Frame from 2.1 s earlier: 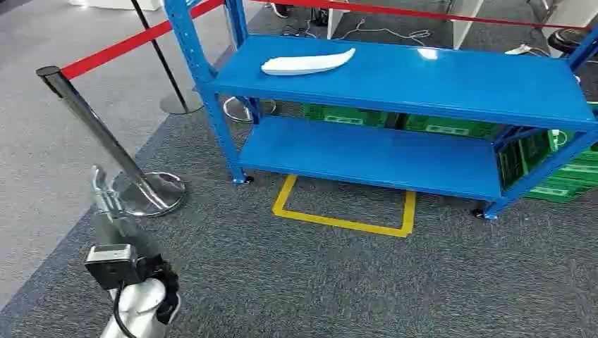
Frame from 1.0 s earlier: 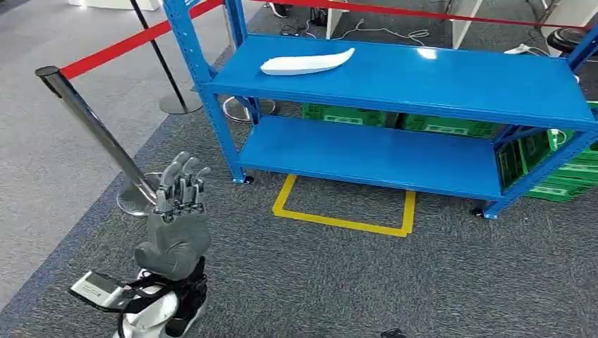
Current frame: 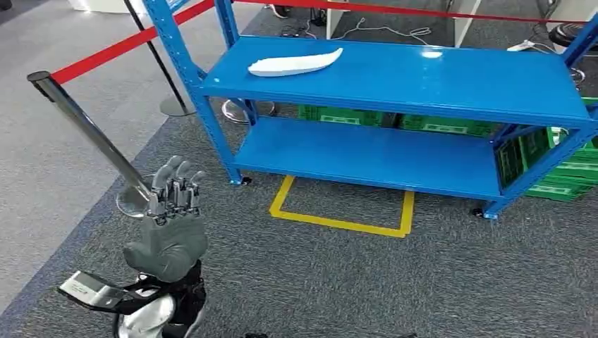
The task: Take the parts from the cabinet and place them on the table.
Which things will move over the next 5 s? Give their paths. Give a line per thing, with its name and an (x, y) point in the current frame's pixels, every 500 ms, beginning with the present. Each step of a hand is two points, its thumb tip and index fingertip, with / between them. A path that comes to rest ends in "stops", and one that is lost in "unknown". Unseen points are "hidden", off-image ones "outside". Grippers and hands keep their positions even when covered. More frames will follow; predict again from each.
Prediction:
white curved plastic part: (294, 64) (316, 64) (310, 63) (310, 65) (314, 70) (318, 74) (316, 76) (316, 77) (319, 81) (323, 85) (321, 87)
left robot hand: (130, 251)/(165, 167) (144, 250)/(186, 169) (153, 254)/(201, 174) (158, 256)/(207, 176) (158, 256)/(207, 177) (159, 257)/(207, 177) (161, 260)/(211, 180) (161, 262)/(213, 181) (157, 261)/(209, 181) stops

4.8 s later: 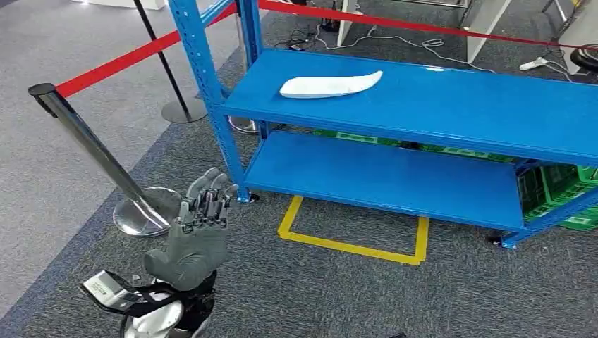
white curved plastic part: (330, 86) (314, 89) (322, 94) (318, 94) (322, 96) (322, 97) (319, 98) (320, 101) (318, 111) (312, 123) (316, 124)

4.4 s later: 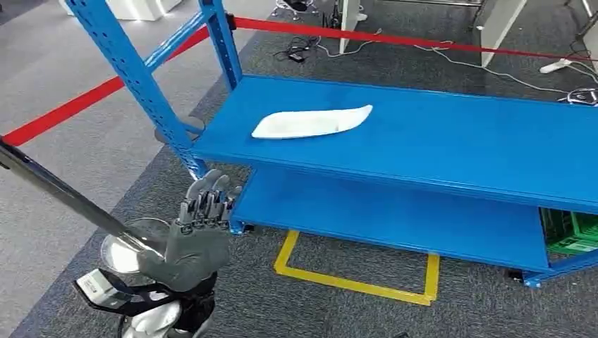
white curved plastic part: (311, 122) (315, 124) (320, 125) (324, 127) (327, 133) (330, 139) (320, 142) (320, 143) (326, 148) (328, 153) (311, 168)

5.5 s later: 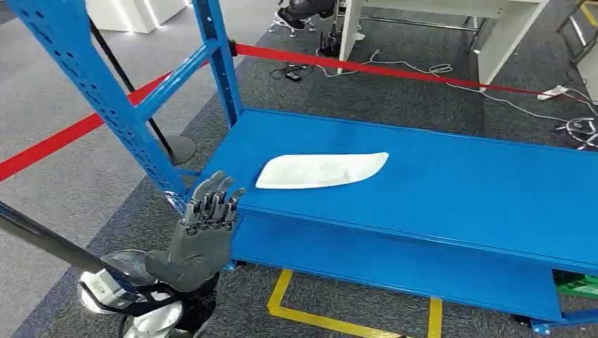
white curved plastic part: (320, 170) (312, 169) (311, 168) (313, 168) (315, 168) (315, 168) (315, 168) (315, 168) (314, 168) (308, 175) (302, 173)
left robot hand: (150, 260)/(206, 182) (158, 260)/(213, 183) (196, 246)/(231, 171) (255, 222)/(257, 152) (287, 197)/(281, 133) (283, 185)/(300, 131) (297, 195)/(327, 153) (302, 208)/(340, 171) (279, 213)/(316, 176) (263, 211)/(291, 178) (268, 201)/(283, 176)

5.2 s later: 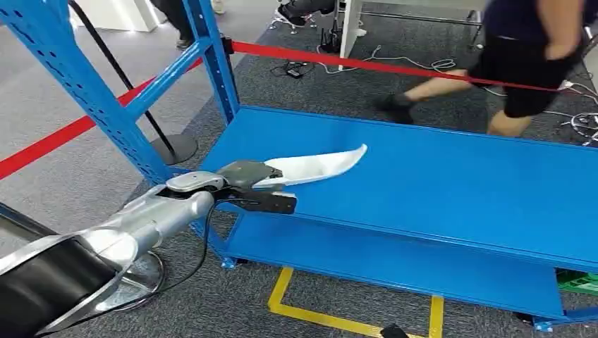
white curved plastic part: (301, 169) (293, 167) (293, 179) (274, 179) (266, 176) (262, 168) (267, 165) (269, 161) (286, 137) (299, 113) (308, 101)
left robot hand: (272, 194)/(281, 175) (270, 190)/(278, 172) (248, 200)/(274, 177) (234, 204)/(257, 169) (238, 195)/(255, 170) (243, 187)/(256, 168) (248, 183)/(259, 163) (250, 179)/(259, 160) (269, 160)/(266, 140) (286, 140)/(271, 123) (304, 137)/(281, 125)

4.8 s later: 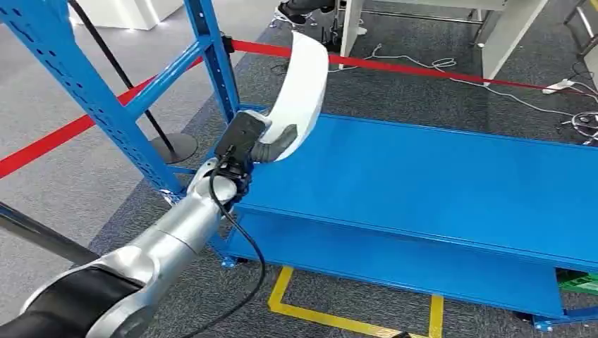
white curved plastic part: (298, 101) (323, 102) (310, 138) (274, 163) (255, 167) (251, 167) (240, 168) (229, 170) (228, 168) (250, 171) (261, 176)
left robot hand: (293, 127)/(273, 118) (320, 152)/(292, 137) (309, 198)/(277, 177) (280, 222)/(242, 197) (267, 227)/(226, 201) (265, 227)/(223, 201) (259, 230)/(216, 204) (249, 231)/(207, 207) (249, 231)/(208, 207) (258, 232)/(222, 206) (261, 235)/(228, 208)

